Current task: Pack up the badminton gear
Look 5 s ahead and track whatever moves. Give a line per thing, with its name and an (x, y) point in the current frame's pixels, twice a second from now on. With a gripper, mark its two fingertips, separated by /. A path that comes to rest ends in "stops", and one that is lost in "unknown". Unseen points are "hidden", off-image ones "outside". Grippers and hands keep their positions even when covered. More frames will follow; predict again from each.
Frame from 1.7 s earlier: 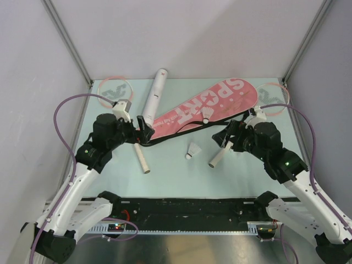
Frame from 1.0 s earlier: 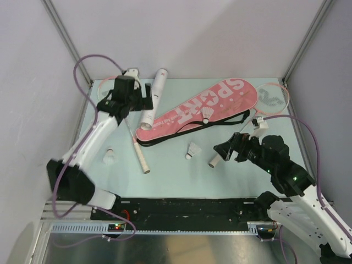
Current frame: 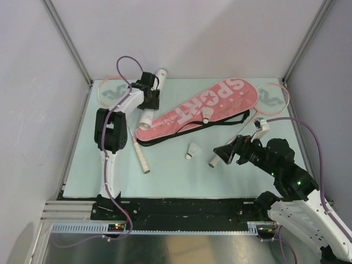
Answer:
white shuttlecock tube: (153, 99) (164, 106) (175, 114) (181, 124) (182, 127) (182, 131) (177, 130) (172, 134) (168, 150) stops
clear round tube lid: (163, 70) (180, 72) (198, 74) (207, 80) (205, 80) (206, 84) (200, 83) (198, 96) (206, 133) (210, 140) (210, 141)
robot's left gripper: (146, 109)/(156, 110) (146, 110)/(157, 109) (160, 125)/(170, 127) (168, 140)/(177, 143) (169, 142)/(178, 146) (175, 142)/(186, 149) (181, 143)/(189, 148) (166, 142)/(173, 152) (159, 149)/(164, 163) stops
robot's right gripper: (214, 149)/(227, 146) (205, 139)/(218, 141) (194, 112)/(205, 117) (190, 109)/(198, 115) (188, 111)/(194, 113) (187, 117)/(192, 117) (190, 121)/(198, 121) (217, 126)/(223, 123) (218, 131)/(221, 126) (206, 140)/(208, 136) (205, 141)/(205, 139)

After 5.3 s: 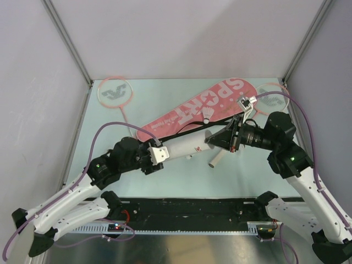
white shuttlecock tube: (170, 151) (169, 148) (165, 143) (162, 139) (161, 139) (162, 140) (163, 142) (165, 143) (162, 144) (164, 146) (165, 147)
clear round tube lid: (210, 140) (218, 130) (219, 131) (214, 138) (210, 142) (210, 143) (210, 143) (210, 143) (210, 143) (210, 143) hidden
white shuttlecock: (193, 151) (193, 151) (193, 151) (193, 151) (193, 151) (193, 150) (193, 149) (204, 126) (214, 117) (214, 118) (206, 125)
robot's left gripper: (157, 149)/(162, 162) (156, 147)/(161, 160) (152, 144)/(159, 156) (148, 142)/(157, 153) (148, 142)/(157, 153) (151, 143)/(159, 155) (152, 144)/(160, 155) (151, 146)/(159, 158) (150, 144)/(158, 156) (153, 146)/(160, 158) (155, 147)/(162, 159)
robot's right gripper: (206, 139)/(206, 139) (218, 130)/(218, 130) (221, 123)/(221, 123) (210, 136)/(210, 136) (207, 139)/(213, 139) (193, 141)/(199, 140) (193, 146)/(193, 146) (206, 123)/(206, 123) (221, 116)/(221, 116) (222, 118)/(222, 118) (206, 128)/(206, 128)

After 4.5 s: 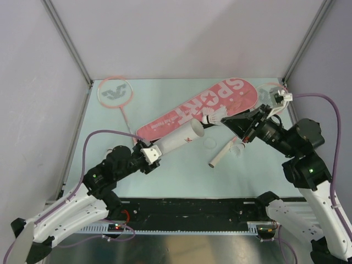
white shuttlecock: (214, 118) (206, 126) (198, 134) (197, 134) (196, 132) (193, 131) (191, 131) (190, 131) (192, 131) (194, 133) hidden
white shuttlecock: (238, 150) (238, 150) (238, 150) (238, 150) (238, 150) (238, 150) (238, 150) (238, 150) hidden (219, 123) (212, 135)
robot's right gripper: (221, 118)/(221, 118) (205, 129)/(205, 129) (198, 138)/(198, 138) (203, 136)/(207, 132) (224, 120)/(233, 119) (228, 144)/(239, 142) (237, 149)/(243, 146) (244, 142)/(244, 142) (237, 126)/(237, 126) (227, 121)/(227, 121) (221, 132)/(221, 132)

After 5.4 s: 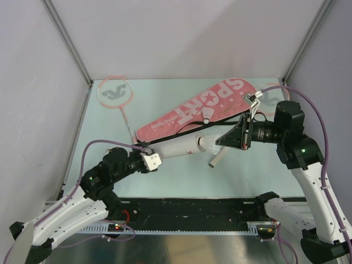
white shuttlecock: (208, 143) (199, 145) hidden hidden (197, 146) (196, 146) hidden hidden (193, 132) stops
robot's right gripper: (216, 141)/(216, 141) (204, 147)/(204, 147) (199, 145)/(199, 145) (197, 145)/(198, 144) (208, 139)/(212, 137) (203, 140)/(209, 138) (189, 143)/(197, 140) (203, 124)/(213, 121) (211, 104)/(220, 105) (206, 98)/(214, 100) (206, 105)/(209, 106)

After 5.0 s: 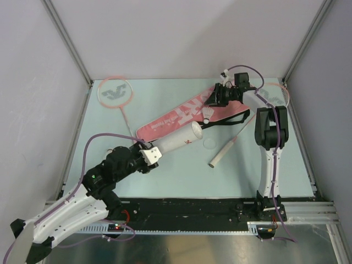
white shuttlecock tube: (162, 146) (162, 146) (163, 145) (164, 144) (164, 143) (164, 143) (164, 143) (163, 143) (163, 144) (163, 143) (167, 136)
white shuttlecock: (207, 114) (211, 114) (214, 109) (216, 103) (207, 109) (206, 114) (205, 115) (197, 122) hidden hidden hidden
robot's left gripper: (149, 145)/(156, 157) (149, 145)/(156, 157) (149, 145)/(157, 157) (152, 145)/(160, 157) (154, 145)/(161, 157) (154, 145)/(161, 157) (154, 145)/(161, 157) (153, 144)/(161, 157) (154, 144)/(162, 157) (154, 144)/(162, 156) (156, 142)/(164, 154)
robot's right gripper: (205, 104)/(210, 106) (211, 109)/(211, 109) (218, 98)/(218, 98) (223, 91)/(223, 91) (206, 106)/(206, 106) (211, 108)/(211, 108) (208, 109)/(208, 109) (200, 117)/(200, 117) (190, 123)/(190, 123) (191, 123)/(194, 121) (200, 126)/(208, 117)

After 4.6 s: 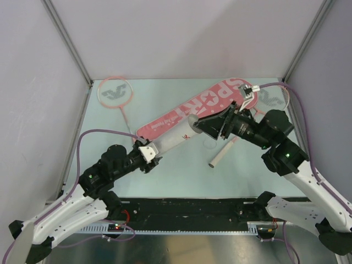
white shuttlecock tube: (163, 143) (168, 135) (171, 128) (178, 128) (202, 120) (221, 115) (221, 119) (221, 123) (220, 126) (219, 128) (213, 135)
robot's left gripper: (154, 143)/(162, 156) (158, 140)/(167, 152) (172, 139)/(179, 150) (171, 138)/(180, 151) (167, 135)/(179, 149) (136, 129)/(152, 127) (117, 150)/(120, 141) (112, 158)/(113, 150) (108, 161)/(109, 154) (109, 153)/(109, 153) (116, 128)/(116, 128)
robot's right gripper: (194, 122)/(199, 119) (197, 129)/(205, 119) (167, 133)/(176, 121) (160, 128)/(164, 122) (181, 112)/(186, 108) (212, 111)/(219, 109) (213, 117)/(220, 116) (213, 117)/(219, 116) (212, 118)/(218, 117) (211, 119)/(217, 118) (204, 130)/(211, 128)

